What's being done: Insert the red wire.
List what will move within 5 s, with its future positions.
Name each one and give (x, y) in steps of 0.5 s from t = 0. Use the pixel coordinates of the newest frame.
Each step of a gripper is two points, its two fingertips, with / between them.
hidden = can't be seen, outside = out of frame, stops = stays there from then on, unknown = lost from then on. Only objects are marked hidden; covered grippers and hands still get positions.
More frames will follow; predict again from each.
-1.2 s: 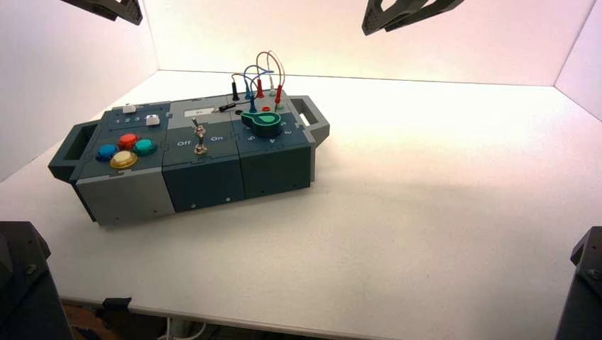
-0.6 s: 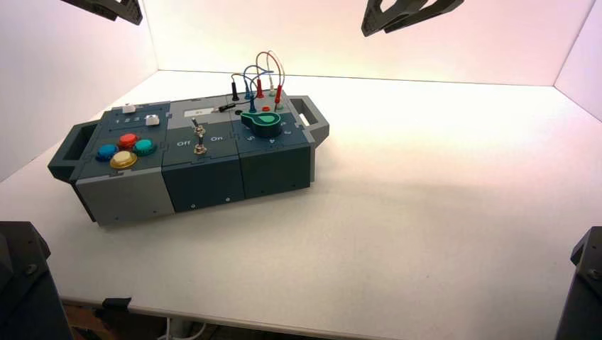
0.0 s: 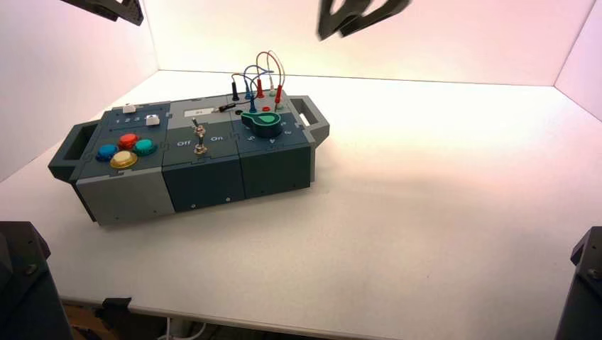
red wire plug: (278, 95) (278, 95) (278, 95) (278, 95) (278, 95) (277, 95) (274, 96) (272, 95) (269, 93) (266, 92) (264, 90)
right gripper: (321, 39)/(341, 37) (305, 59)/(325, 56) (290, 78)/(308, 75) (275, 98)/(291, 94) (274, 99)/(287, 95) (273, 100)/(283, 97) (271, 100)/(278, 98) (269, 99)/(276, 97) (267, 95)/(273, 94) (264, 93)/(271, 92) (262, 91)/(269, 90)

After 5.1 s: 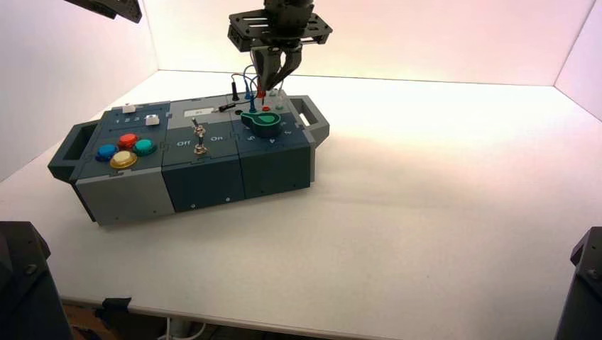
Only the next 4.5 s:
right gripper: (262, 91)/(268, 90) (265, 93)/(270, 92) (265, 95)/(271, 94) (265, 97)/(270, 97) (262, 97)/(271, 95) (260, 95)/(273, 92) (265, 88)/(281, 84) (300, 57)/(318, 53) (336, 26)/(355, 22) (357, 8)/(377, 4)

